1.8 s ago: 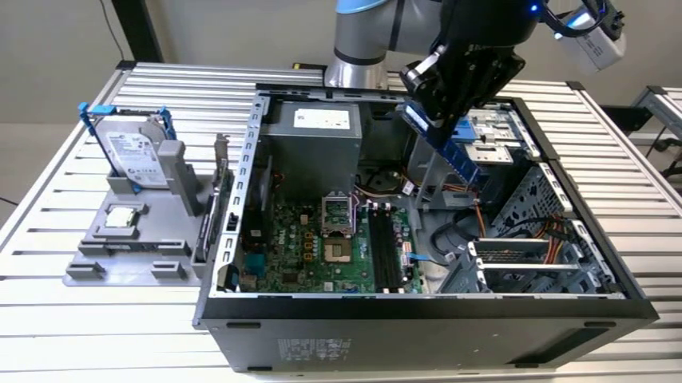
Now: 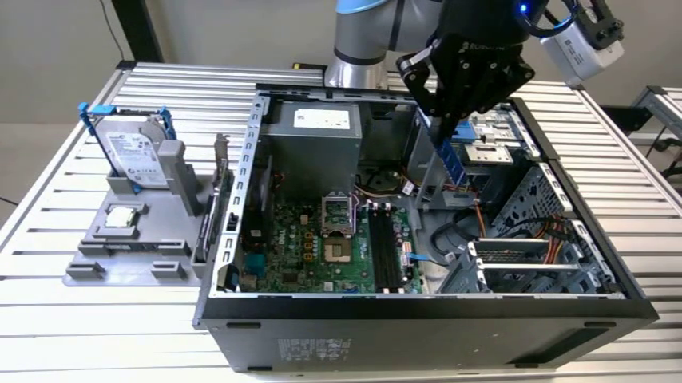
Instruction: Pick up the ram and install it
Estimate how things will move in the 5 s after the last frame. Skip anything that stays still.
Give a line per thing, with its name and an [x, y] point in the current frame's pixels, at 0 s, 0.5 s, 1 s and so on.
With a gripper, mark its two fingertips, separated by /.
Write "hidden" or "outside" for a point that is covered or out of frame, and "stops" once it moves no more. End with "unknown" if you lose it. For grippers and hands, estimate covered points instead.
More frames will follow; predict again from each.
blue RAM stick: [442, 149] [442, 150] [441, 151] [441, 153] [441, 154] [440, 155] [440, 157] [439, 158] [438, 160] stops
gripper: [438, 139]/[438, 139] [439, 139]/[439, 139] [439, 139]/[439, 139] [439, 139]/[439, 139] [438, 141]/[438, 141] [438, 143]/[438, 143] [437, 145]/[437, 145] [437, 148]/[437, 148] [436, 151]/[436, 151] stops

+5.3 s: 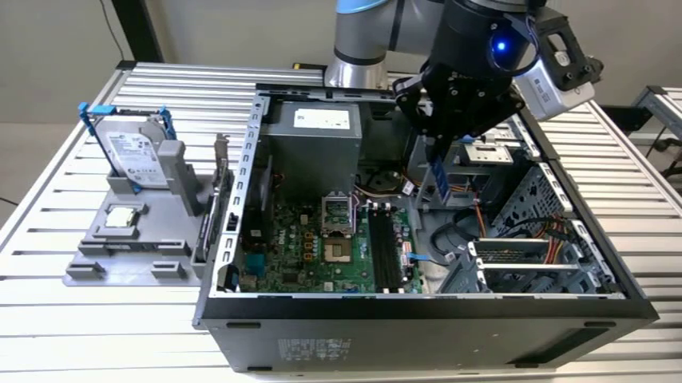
blue RAM stick: [436, 165] [436, 166] [435, 167] [434, 168] [434, 170] [433, 172] [432, 174] [431, 176] [431, 178] [430, 181] [428, 185]
gripper: [434, 157]/[434, 157] [433, 158]/[433, 158] [433, 160]/[433, 160] [433, 160]/[433, 160] [432, 162]/[432, 162] [431, 164]/[431, 164] [430, 166]/[430, 166] [429, 168]/[429, 168] [429, 170]/[429, 170] stops

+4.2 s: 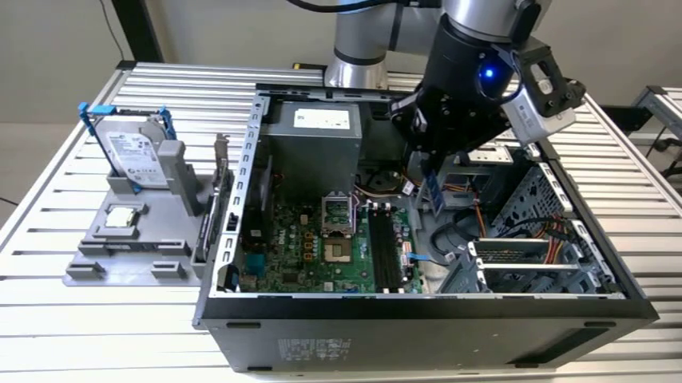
blue RAM stick: [430, 179] [429, 183] [428, 186] [427, 190] [425, 194] [424, 197] [423, 200] [422, 203] [420, 207] [417, 211] [414, 216]
gripper: [429, 170]/[429, 170] [428, 173]/[428, 173] [426, 176]/[426, 176] [425, 180]/[425, 180] [424, 183]/[424, 183] [422, 188]/[422, 188] [422, 190]/[422, 190] [421, 193]/[421, 193] [419, 197]/[419, 197] [417, 202]/[417, 202] [413, 206]/[413, 206]

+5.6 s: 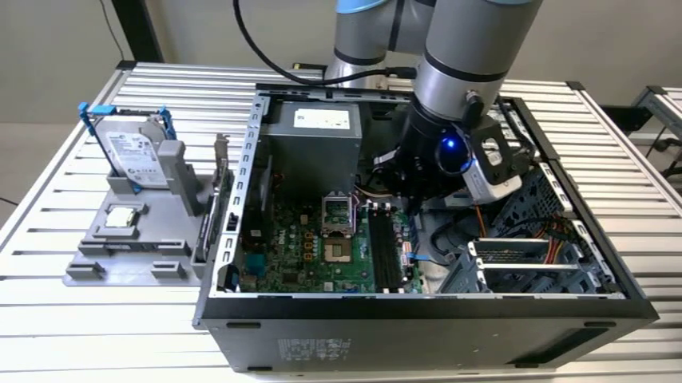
blue RAM stick: [411, 219] [410, 221] [409, 224] [408, 228] [407, 231] [406, 234] [405, 236] [403, 238] [402, 240] stops
gripper: [410, 210]/[410, 210] [409, 212]/[409, 212] [408, 215]/[408, 215] [407, 219]/[407, 219] [407, 223]/[407, 223] [406, 226]/[406, 226] [405, 228]/[405, 228] [403, 230]/[403, 230] [401, 233]/[401, 233] stops

